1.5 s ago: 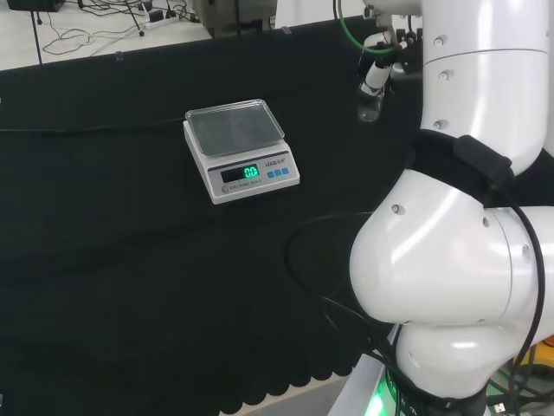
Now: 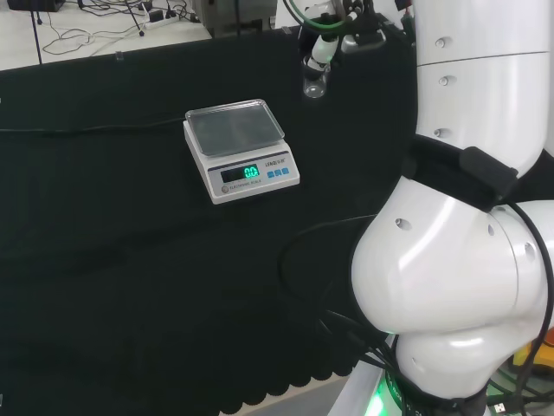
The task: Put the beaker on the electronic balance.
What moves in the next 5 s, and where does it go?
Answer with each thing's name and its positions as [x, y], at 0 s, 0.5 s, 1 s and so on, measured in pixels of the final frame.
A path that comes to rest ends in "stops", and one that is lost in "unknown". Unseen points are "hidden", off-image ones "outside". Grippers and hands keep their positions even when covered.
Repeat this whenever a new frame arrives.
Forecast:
clear glass beaker: [316, 77] [293, 81] [266, 90] [250, 101] [244, 109] stops
robot's hand: [309, 71] [286, 74] [259, 83] [242, 94] [235, 101] [231, 101] [232, 108] [238, 109] [235, 106] [231, 101] [223, 68]

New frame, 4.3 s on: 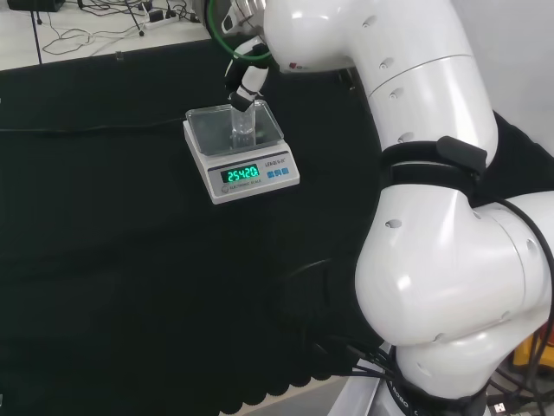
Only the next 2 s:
robot's hand: [234, 104] [225, 87] [229, 52] [265, 73] [308, 70]

